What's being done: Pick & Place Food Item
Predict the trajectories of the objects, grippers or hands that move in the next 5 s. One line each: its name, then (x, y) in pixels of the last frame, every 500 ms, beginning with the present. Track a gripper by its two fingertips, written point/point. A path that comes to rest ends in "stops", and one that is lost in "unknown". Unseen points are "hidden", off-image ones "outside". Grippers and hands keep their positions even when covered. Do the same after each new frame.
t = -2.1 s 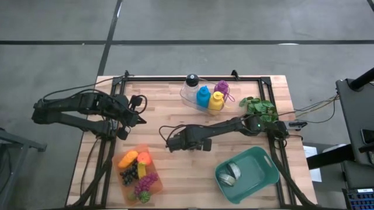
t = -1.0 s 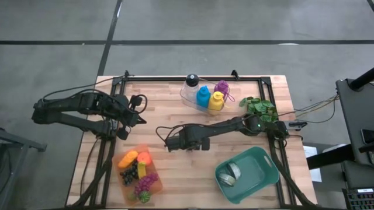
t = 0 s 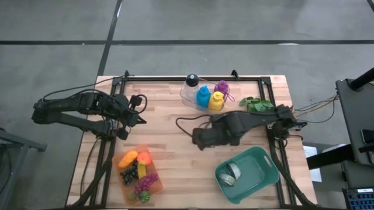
robot's left gripper: (146, 122)/(146, 122) (146, 122)/(146, 122) (146, 122)/(146, 122) (148, 126)/(148, 126) (150, 129)/(150, 129) (152, 128)/(152, 128) (152, 128)/(152, 128) (152, 128)/(152, 128) (156, 126)/(156, 126) (159, 112)/(159, 112) (163, 107)/(163, 107)
robot's right gripper: (207, 139)/(212, 139) (230, 161)/(236, 161) (247, 171)/(252, 171) (246, 170)/(251, 170) (242, 171)/(249, 171) (244, 176)/(257, 175) (242, 178)/(257, 177) (243, 176)/(260, 175) (214, 141)/(226, 133) (208, 130)/(220, 114) (182, 137)/(181, 116)

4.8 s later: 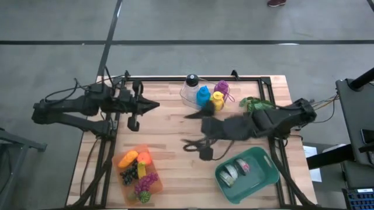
robot's left gripper: (160, 105)/(160, 105) (165, 108)/(165, 108) (158, 109)/(158, 109) (153, 111)/(153, 111) (148, 114)/(148, 114) stops
robot's right gripper: (190, 136)/(195, 116) (186, 137)/(176, 118) (208, 125)/(201, 107) (230, 119)/(226, 101) (241, 122)/(237, 106) (247, 118)/(245, 103) (249, 118)/(247, 103) (243, 121)/(241, 107) (239, 124)/(238, 109) (235, 127)/(235, 114) (235, 128)/(235, 114)

